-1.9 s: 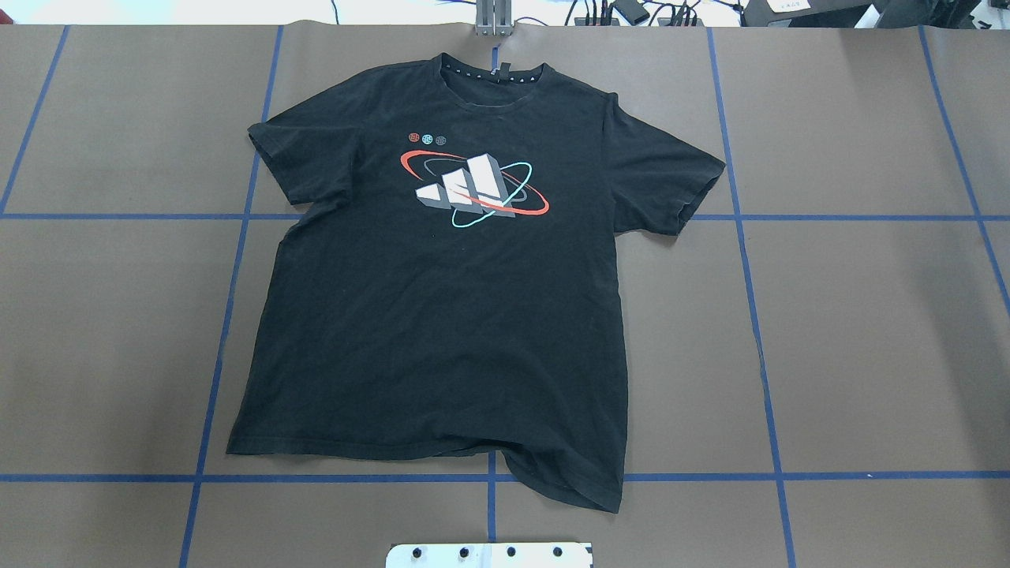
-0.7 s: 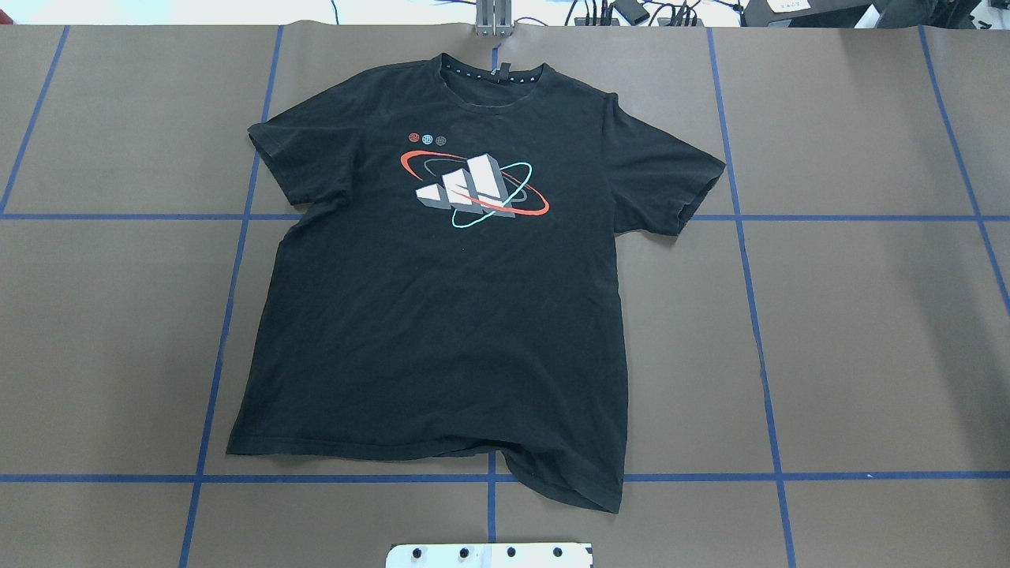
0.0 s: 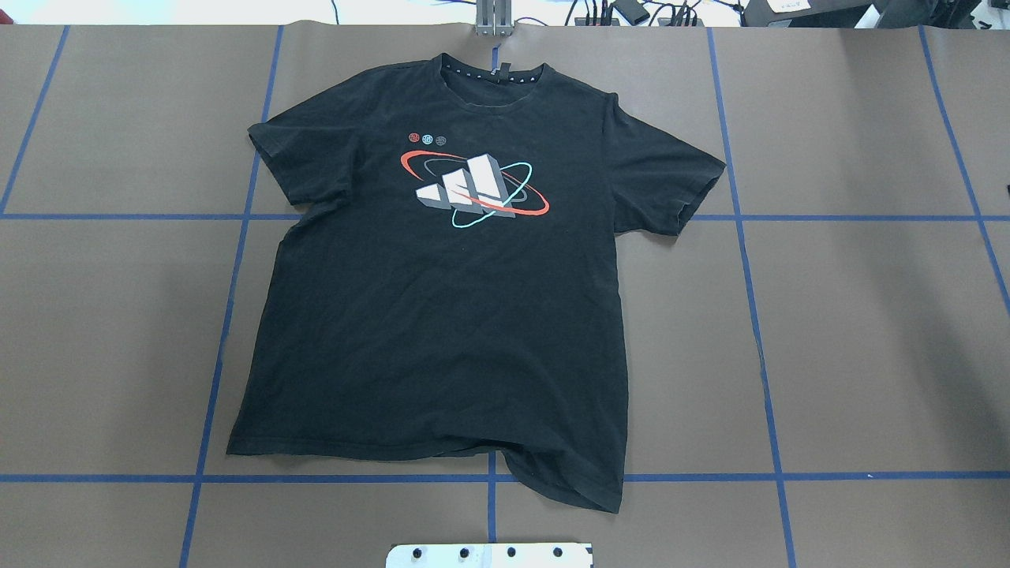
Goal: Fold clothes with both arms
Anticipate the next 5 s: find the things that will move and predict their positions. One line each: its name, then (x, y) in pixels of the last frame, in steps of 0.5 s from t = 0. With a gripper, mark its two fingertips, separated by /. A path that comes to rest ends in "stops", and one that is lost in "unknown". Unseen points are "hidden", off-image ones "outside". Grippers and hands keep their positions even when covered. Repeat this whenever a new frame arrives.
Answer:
robot's right gripper: (1008, 194)/outside (874, 164)/(933, 166) (781, 152)/(833, 157) (718, 157)/(765, 164) (708, 159)/(748, 164) (697, 161)/(730, 165) (702, 166)/(732, 168) (703, 170)/(729, 172) (713, 171)/(718, 171) (712, 152)/(712, 152) (661, 122)/(662, 122)

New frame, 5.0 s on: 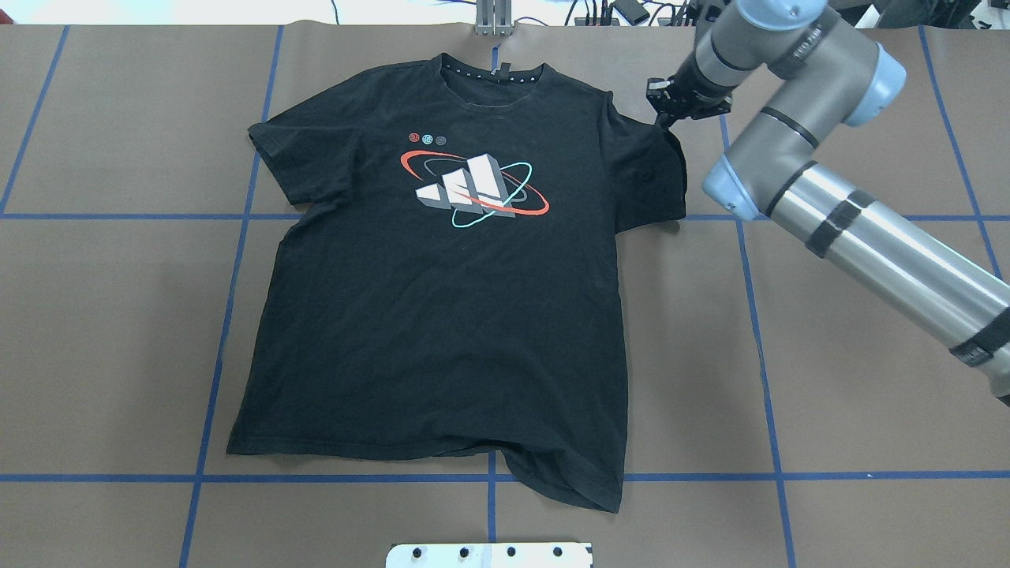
robot's left gripper: outside outside outside outside outside outside outside (69, 76)/(118, 89) (156, 81)/(207, 84) (222, 122)/(269, 113) (216, 114)/(265, 116)
robot's right gripper: (663, 123)/(664, 123) (612, 111)/(613, 111) (578, 107)/(579, 108) (556, 114)/(557, 114) (550, 120)/(550, 120) (530, 113)/(562, 120) (530, 82)/(586, 94) (612, 95)/(674, 97) (755, 126)/(817, 120) (848, 142)/(909, 132) (851, 141)/(913, 132)

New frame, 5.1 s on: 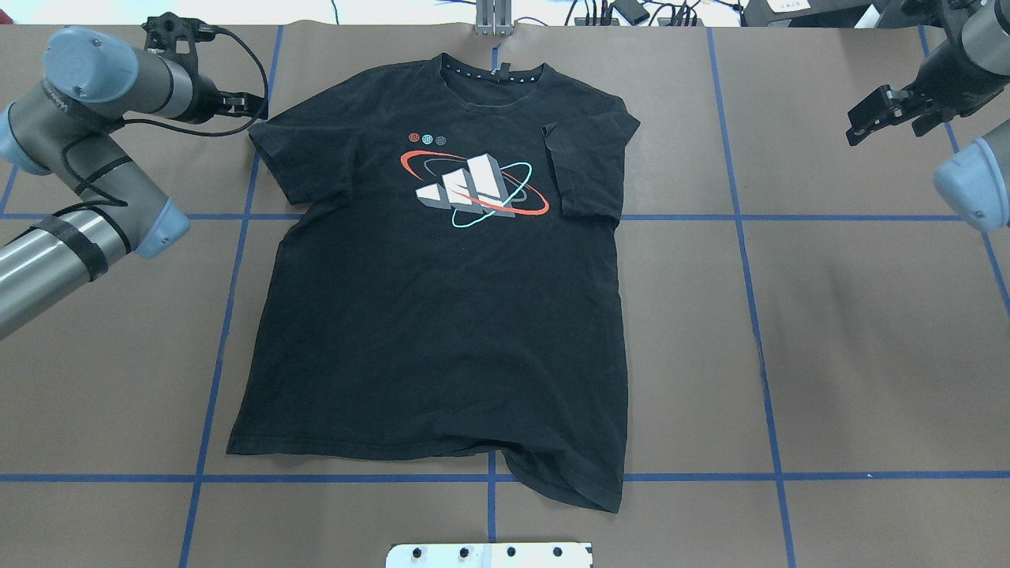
robot's left gripper: (216, 110)/(265, 114) (223, 106)/(270, 111) (234, 114)/(274, 118) (238, 119)/(274, 122) (239, 122)/(270, 125) (240, 126)/(269, 129) (246, 131)/(272, 133) (259, 131)/(261, 131) (276, 122)/(277, 122) (356, 125)/(357, 125) (414, 133)/(415, 133)

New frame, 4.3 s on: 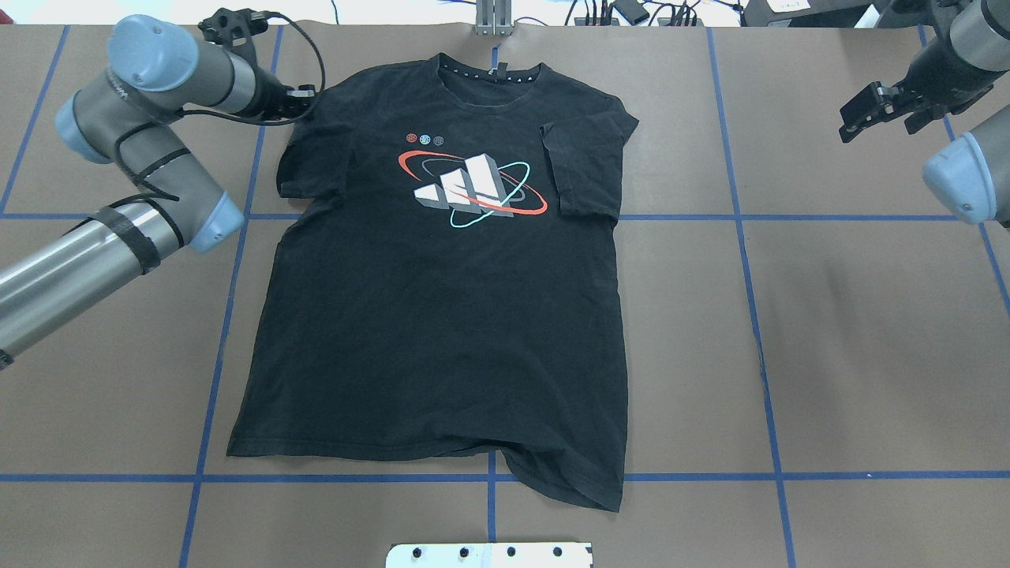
robot's left gripper: (314, 117)/(315, 117) (401, 133)/(402, 132) (419, 135)/(421, 134) (414, 135)/(442, 125) (372, 162)/(420, 151) (291, 211)/(340, 208) (220, 254)/(270, 255) (199, 304)/(249, 307) (210, 380)/(261, 383) (223, 424)/(270, 426) (224, 434)/(255, 435)
robot's right gripper: (844, 139)/(905, 130) (844, 138)/(905, 130) (844, 138)/(905, 130) (844, 138)/(905, 129) (829, 137)/(892, 135) (779, 198)/(845, 207) (701, 286)/(769, 300) (667, 393)/(738, 405) (653, 437)/(724, 449) stops

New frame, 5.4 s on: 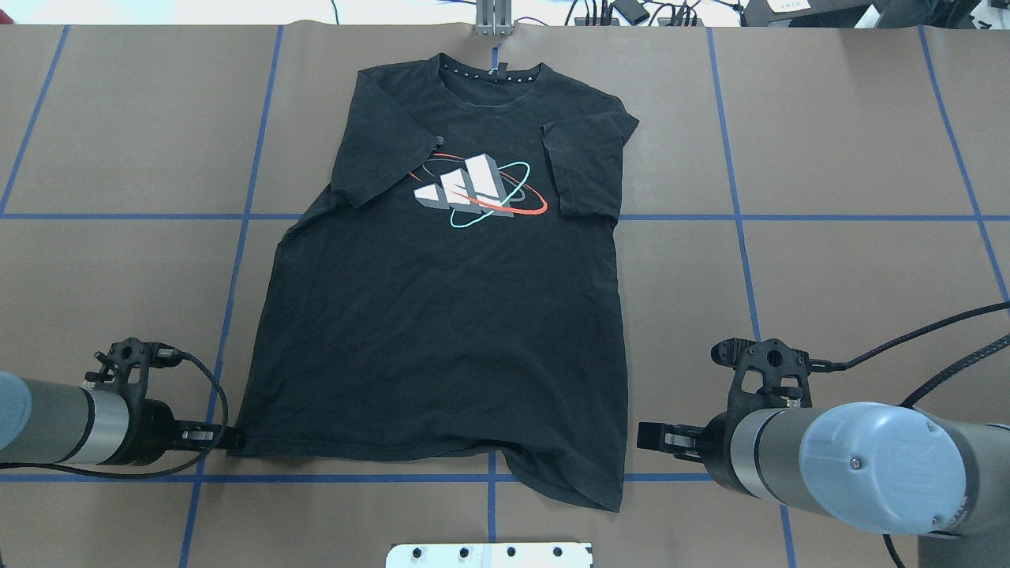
robot's left gripper: (214, 439)/(245, 440) (221, 445)/(246, 447) (228, 447)/(242, 448) (233, 447)/(239, 448) stops
robot's right gripper: (651, 439)/(722, 451) (652, 439)/(723, 451) (653, 439)/(724, 451) (653, 439)/(724, 452) (649, 447)/(720, 459) (629, 472)/(696, 485) (602, 479)/(664, 496) (600, 485)/(652, 499) (604, 487)/(638, 496) (605, 489)/(631, 496) (606, 490)/(628, 496)

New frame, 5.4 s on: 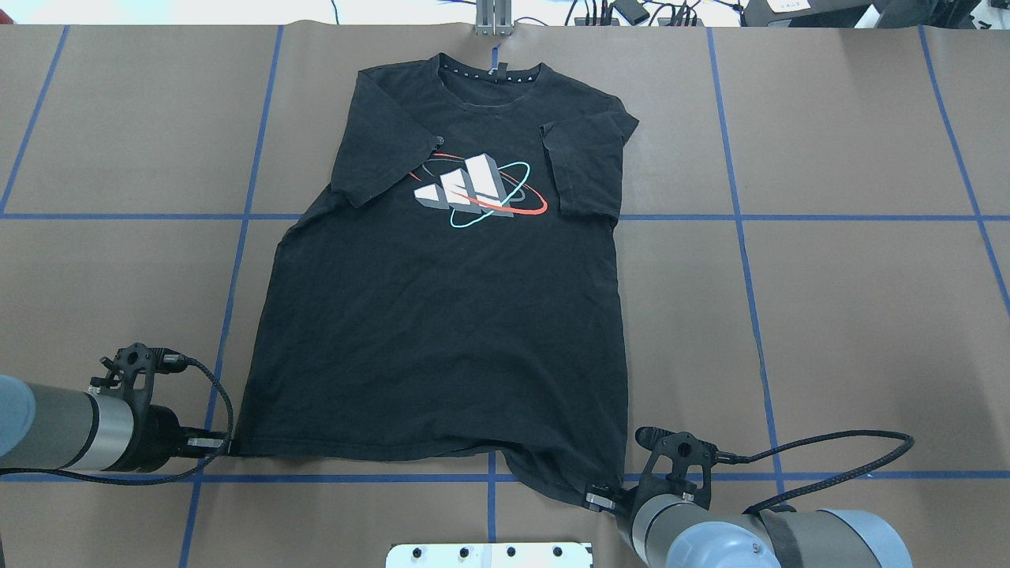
black printed T-shirt: (459, 276) (459, 276) (459, 276) (459, 298) (458, 341) (458, 373) (458, 388) (461, 338) (462, 314) (463, 302) (465, 291)
robot's left gripper: (236, 447)/(237, 447) (237, 447)/(237, 447) (237, 447)/(238, 447) (240, 454)/(241, 454) (212, 515)/(213, 516) outside (195, 548)/(196, 549) (231, 386)/(232, 386) (238, 288)/(239, 288) (270, 228)/(270, 228) (283, 198)/(284, 198)
robot's right gripper: (606, 491)/(629, 498) (597, 493)/(619, 499) (605, 492)/(611, 494) (620, 492)/(621, 493) (670, 533)/(671, 533) outside (691, 524)/(693, 524) (680, 404)/(681, 405) (684, 338)/(685, 338) (686, 286)/(687, 287) (659, 248)/(660, 248)

